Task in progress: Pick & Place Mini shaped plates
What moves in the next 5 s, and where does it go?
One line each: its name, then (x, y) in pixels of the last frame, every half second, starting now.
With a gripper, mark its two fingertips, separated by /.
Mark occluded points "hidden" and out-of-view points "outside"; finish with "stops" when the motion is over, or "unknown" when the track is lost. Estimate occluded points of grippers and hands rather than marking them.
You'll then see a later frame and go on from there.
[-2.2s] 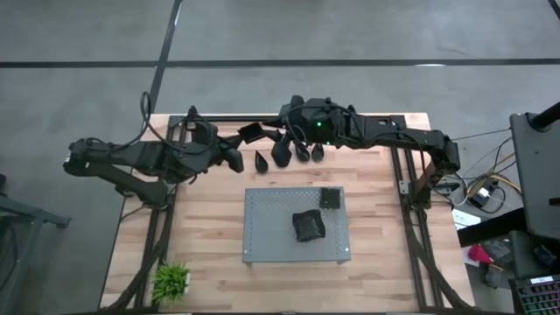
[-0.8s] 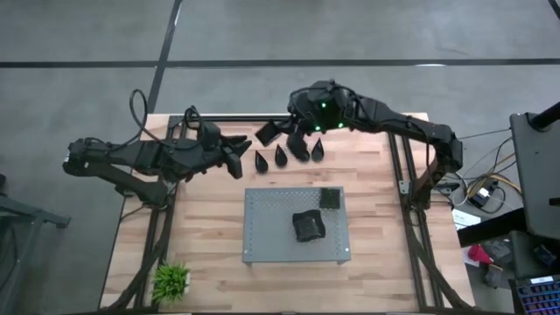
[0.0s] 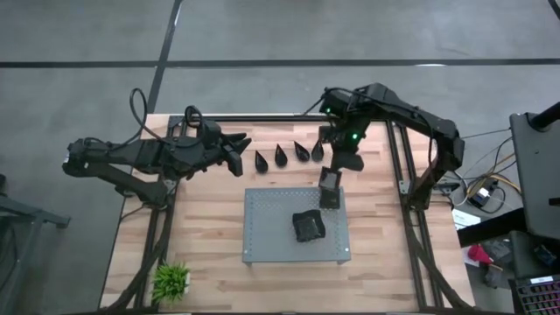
black square mini plate: (330, 179) (330, 186) (330, 193) (331, 199) stops
robot's right gripper: (331, 172)/(331, 172) (332, 185)/(332, 185) (332, 189)/(332, 189) (332, 193)/(332, 193) (329, 192)/(329, 188) (314, 170)/(313, 165) (311, 138)/(314, 134) (322, 139)/(326, 137) (321, 147)/(328, 146) (322, 151)/(329, 151) (319, 147)/(325, 148)

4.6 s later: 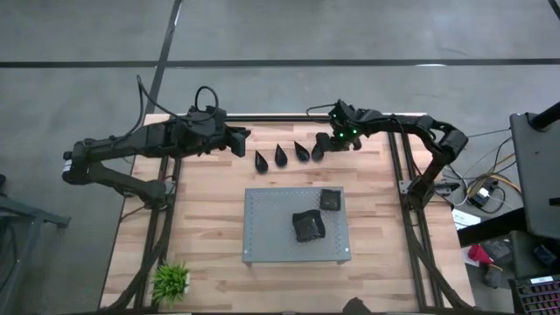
black teardrop mini plate: (318, 151) (318, 151) (318, 151) (317, 151) (316, 151) (314, 149) (311, 153) (306, 156) (306, 164) (308, 185) (299, 206)
robot's left gripper: (245, 129)/(250, 132) (245, 129)/(249, 131) (245, 129)/(249, 131) (245, 129)/(249, 131) (245, 129)/(249, 131) (245, 130)/(250, 132) (250, 137)/(253, 141) (261, 142)/(262, 148) (265, 139)/(265, 144) (265, 154)/(263, 159) (268, 186)/(263, 192)
robot's right gripper: (322, 151)/(329, 151) (319, 148)/(325, 148) (317, 150)/(323, 151) (318, 151)/(322, 151) (320, 152)/(320, 152) (319, 148)/(319, 148) (314, 153)/(314, 153) (309, 156)/(309, 156) (309, 160)/(309, 160) (313, 187)/(313, 187) (302, 204)/(302, 204)

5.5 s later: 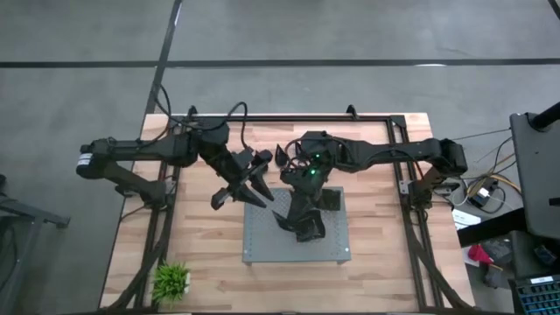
black teardrop mini plate: (284, 222) (284, 222) (285, 223) (285, 224) (284, 222) (284, 221) (284, 219) (279, 213) (273, 207) (268, 198) (268, 202)
robot's left gripper: (271, 200)/(265, 206) (277, 213)/(271, 219) (278, 216)/(272, 222) (277, 220)/(272, 226) (278, 216)/(273, 223) (278, 213)/(273, 220) (276, 216)/(274, 218) (272, 220)/(272, 220) (263, 211)/(263, 211) (259, 201)/(259, 201) (259, 207)/(259, 207)
robot's right gripper: (288, 222)/(288, 222) (287, 222)/(287, 222) (287, 222)/(287, 222) (287, 222)/(287, 222) (286, 221)/(286, 221) (287, 222)/(287, 222) (287, 222)/(287, 222) (277, 210)/(278, 211) (270, 182)/(272, 184) (269, 178)/(271, 179) (270, 156)/(271, 158)

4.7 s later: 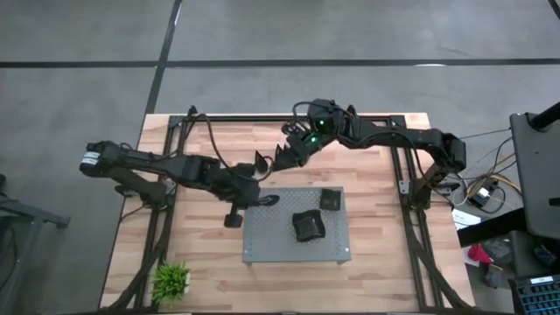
robot's left gripper: (258, 206)/(258, 206) (260, 208)/(260, 208) (262, 207)/(261, 210) (263, 202)/(262, 206) (257, 184)/(257, 188) (257, 167)/(257, 170) (258, 159)/(258, 162) stops
robot's right gripper: (269, 170)/(271, 171) (271, 153)/(271, 155) (271, 153)/(271, 154) (270, 147)/(271, 149) (273, 145)/(274, 145) (297, 136)/(301, 135) (309, 147)/(313, 146) (310, 152)/(314, 152) (302, 153)/(306, 154) stops

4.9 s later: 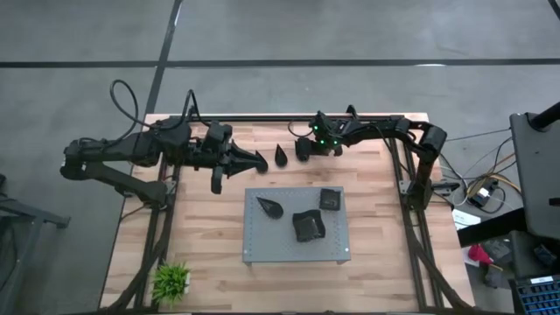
black teardrop mini plate: (302, 152) (302, 152) (302, 152) (302, 151) (300, 150) (298, 150) (289, 155) (279, 175) (265, 197) (266, 207) (269, 207)
robot's left gripper: (258, 158)/(258, 162) (258, 158)/(258, 162) (258, 158)/(258, 162) (258, 158)/(258, 162) (258, 158)/(258, 162) (258, 159)/(258, 162) (257, 159)/(257, 162) (234, 151)/(233, 154) (212, 144)/(210, 147) stops
robot's right gripper: (305, 153)/(309, 153) (304, 151)/(307, 151) (306, 154)/(310, 154) (306, 154)/(309, 154) (308, 155)/(308, 155) (303, 154)/(304, 154) (295, 156)/(295, 156) (286, 173)/(286, 173) (275, 194)/(275, 194) (276, 203)/(276, 203) (279, 205)/(279, 205)

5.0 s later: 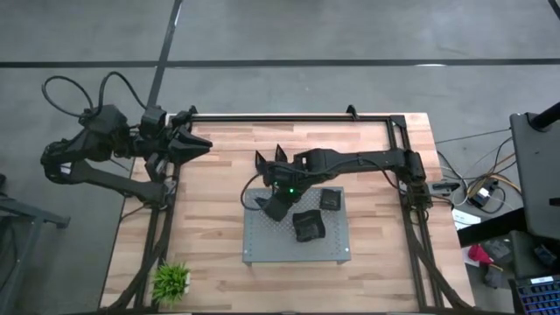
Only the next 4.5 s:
robot's left gripper: (211, 144)/(209, 148) (211, 144)/(209, 148) (210, 144)/(209, 147) (209, 143)/(207, 146) (209, 142)/(207, 146) (207, 141)/(206, 144) (207, 141)/(205, 144) (205, 140)/(203, 143) stops
robot's right gripper: (279, 205)/(279, 205) (279, 203)/(279, 203) (280, 205)/(280, 205) (278, 206)/(281, 204) (272, 192)/(275, 190) (274, 170)/(274, 170) (278, 161)/(278, 161) (279, 161)/(285, 159) (282, 160)/(291, 157) (281, 158)/(289, 156)

